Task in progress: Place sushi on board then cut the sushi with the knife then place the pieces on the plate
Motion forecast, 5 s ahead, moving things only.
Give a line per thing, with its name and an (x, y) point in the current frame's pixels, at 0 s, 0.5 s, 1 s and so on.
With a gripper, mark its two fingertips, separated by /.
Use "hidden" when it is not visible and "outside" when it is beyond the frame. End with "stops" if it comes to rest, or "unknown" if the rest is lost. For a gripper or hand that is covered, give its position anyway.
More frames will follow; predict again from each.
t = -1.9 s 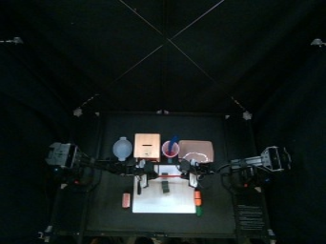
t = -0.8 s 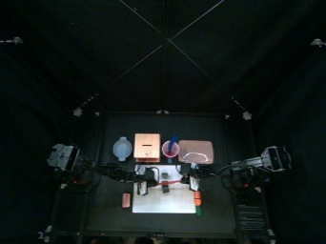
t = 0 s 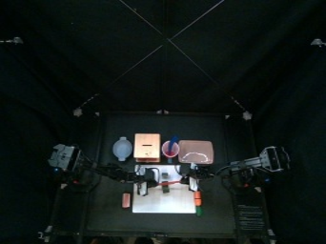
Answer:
red knife: (171, 183) (170, 184) (169, 186) (169, 186) (170, 187) (170, 188) stops
left gripper: (159, 185)/(159, 183) (159, 186)/(159, 184) (158, 187)/(158, 185) (159, 188)/(159, 186) (159, 189)/(159, 186) (159, 190)/(159, 188) stops
right gripper: (180, 183)/(180, 181) (179, 184)/(179, 182) (178, 186)/(178, 184) (178, 187)/(178, 185) (179, 187)/(179, 185) (180, 189)/(180, 187) stops

